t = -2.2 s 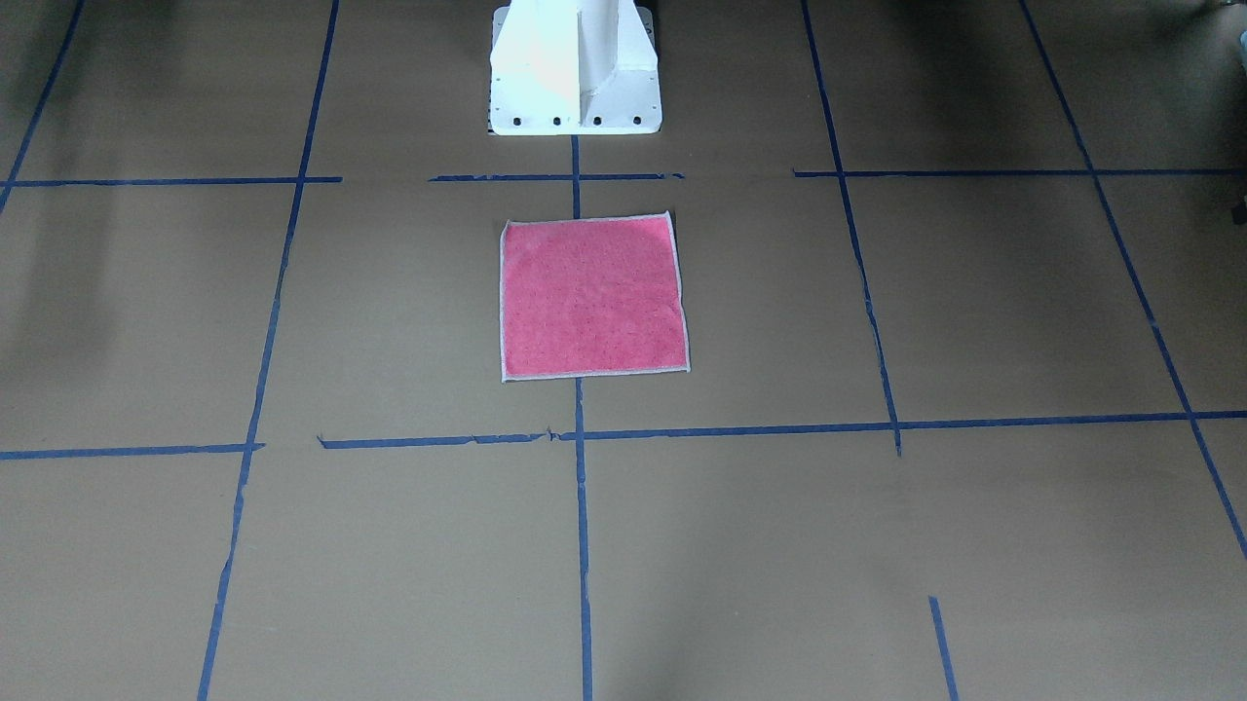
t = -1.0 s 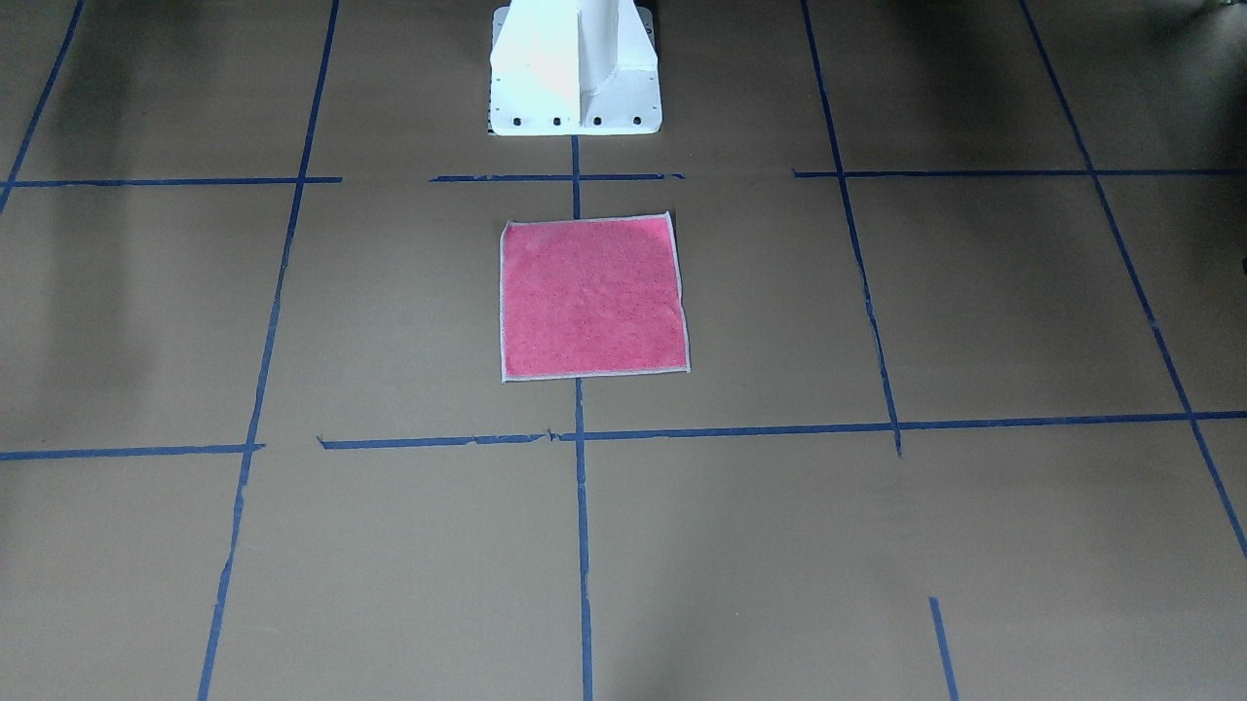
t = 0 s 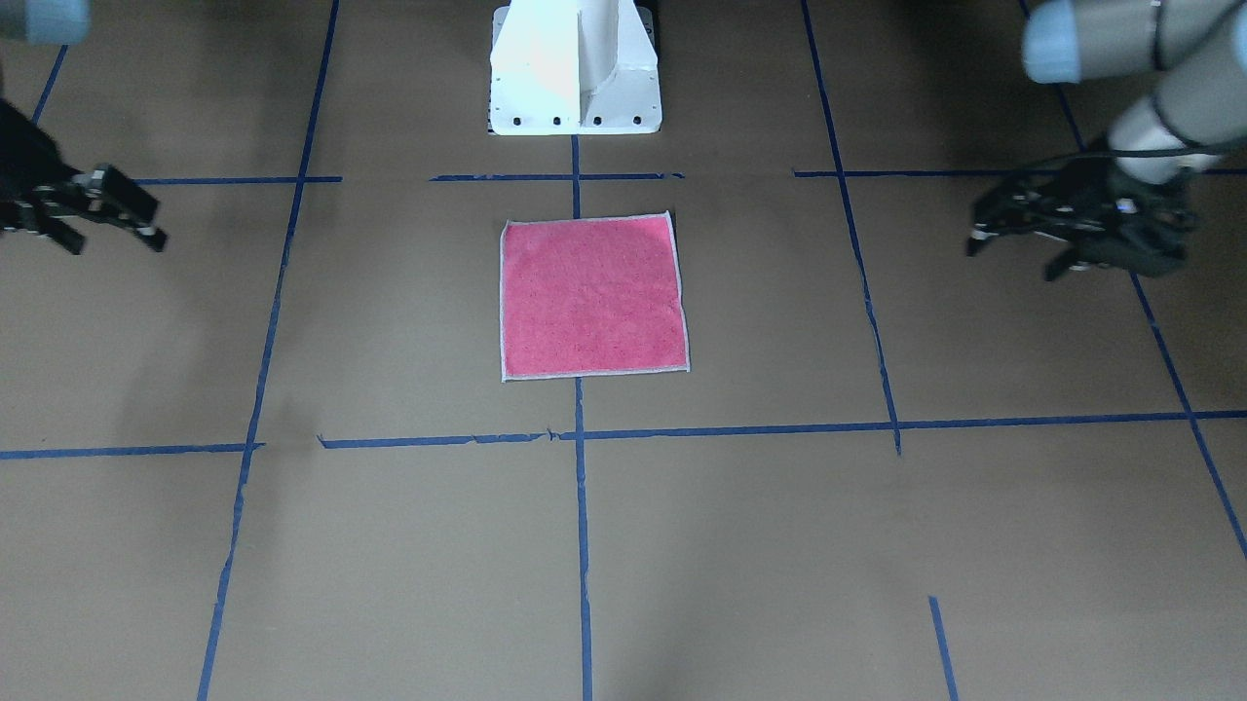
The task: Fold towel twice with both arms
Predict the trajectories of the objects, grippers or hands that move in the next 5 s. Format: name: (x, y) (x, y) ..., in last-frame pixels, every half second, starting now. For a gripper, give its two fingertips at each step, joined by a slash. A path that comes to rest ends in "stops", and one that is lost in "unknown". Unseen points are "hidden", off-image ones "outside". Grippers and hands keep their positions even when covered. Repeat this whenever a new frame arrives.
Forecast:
robot's left gripper: (953, 263)/(881, 246) (799, 222)/(732, 220) (724, 191)/(667, 199) (679, 189)/(635, 201) (673, 211)/(640, 223) (668, 225)/(643, 234) (656, 230)/(655, 230) stops
robot's right gripper: (263, 247)/(191, 244) (428, 226)/(367, 212) (495, 220)/(449, 200) (505, 215)/(459, 194) (505, 215)/(459, 194) (505, 215)/(459, 195) (505, 216)/(460, 195) (517, 233)/(484, 213) (523, 239)/(498, 222) (518, 243)/(497, 228) (509, 234)/(509, 234)

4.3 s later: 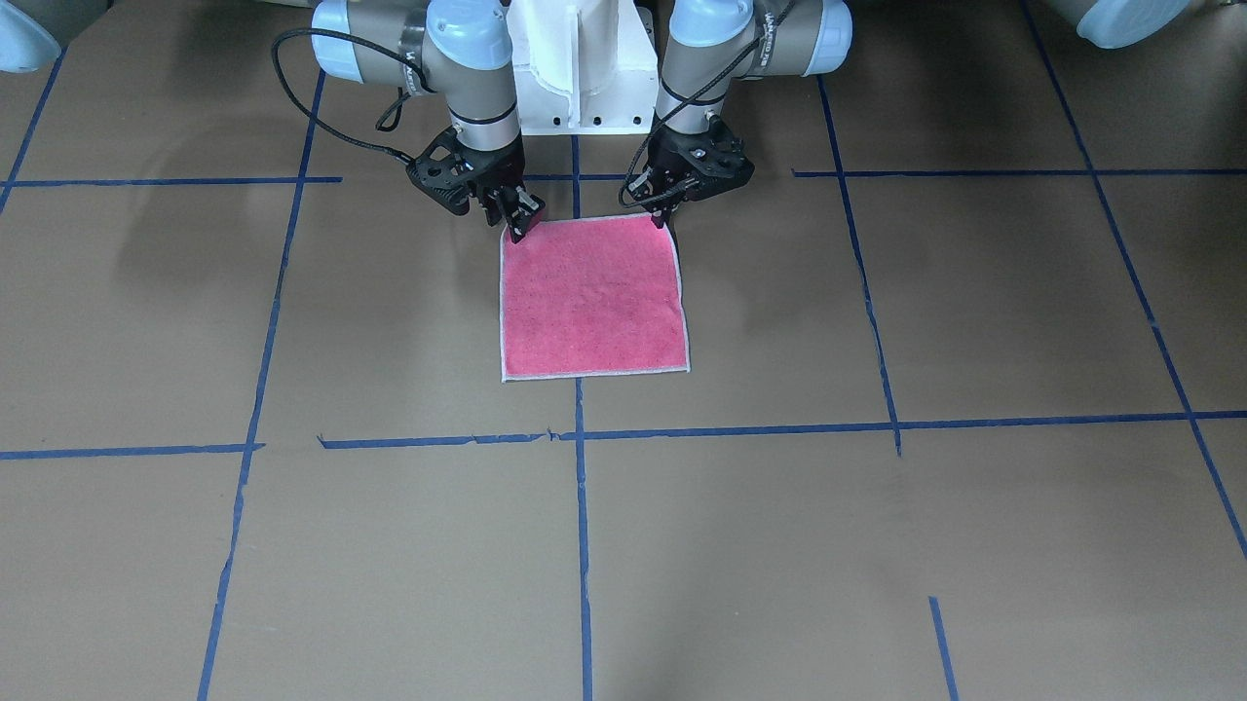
pink and grey towel: (592, 298) (588, 293) (584, 288) (576, 283) (567, 278) (567, 291) (567, 303) (567, 315) stops
robot's left gripper: (656, 228)/(655, 229) (656, 228)/(655, 229) (655, 229)/(654, 229) (650, 213)/(650, 213) (647, 228)/(647, 228) (648, 274)/(647, 275) (643, 298)/(643, 298) (679, 351)/(648, 364) (701, 333)/(635, 348) (695, 301)/(633, 308) (667, 287)/(630, 293)
robot's right gripper: (520, 243)/(497, 227) (511, 238)/(505, 234) (510, 222)/(509, 222) (496, 186)/(496, 185) (479, 207)/(478, 207) (470, 255)/(469, 254) (482, 300)/(481, 299) (484, 347)/(458, 328) (473, 355)/(411, 323) (413, 330)/(343, 309) (405, 324)/(334, 305)

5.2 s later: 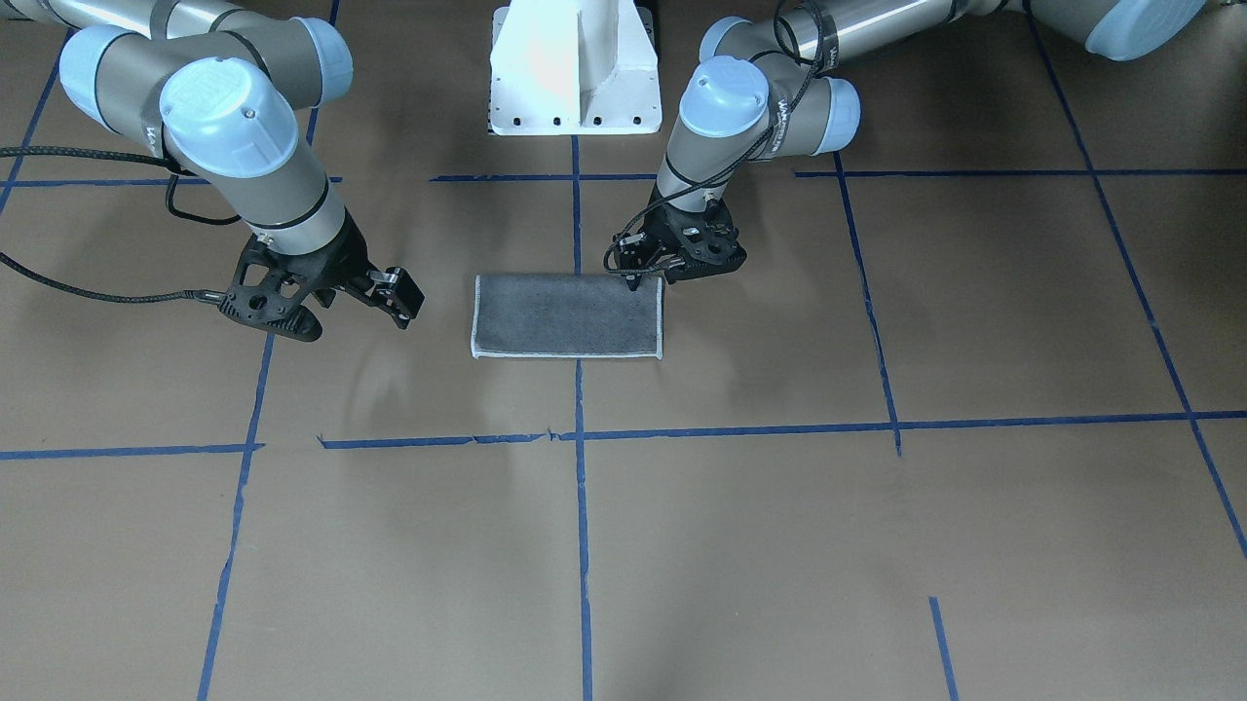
pink and grey towel: (567, 315) (563, 317) (560, 318) (548, 322) (518, 329) (501, 333) stops
robot's left gripper: (664, 285)/(628, 291) (657, 286)/(635, 290) (639, 283)/(638, 283) (578, 268)/(577, 269) (478, 288)/(477, 288) (435, 299)/(433, 300) (483, 303)/(428, 313) (697, 335)/(622, 331) (978, 353)/(898, 330) (1245, 313)/(1162, 291) outside/(1232, 230)
robot's right gripper: (405, 324)/(334, 304) (404, 324)/(333, 305) (395, 321)/(325, 301) (350, 313)/(277, 298) (284, 320)/(208, 309) (267, 322)/(190, 312) (253, 325)/(173, 317) (116, 316)/(28, 320) outside outside outside

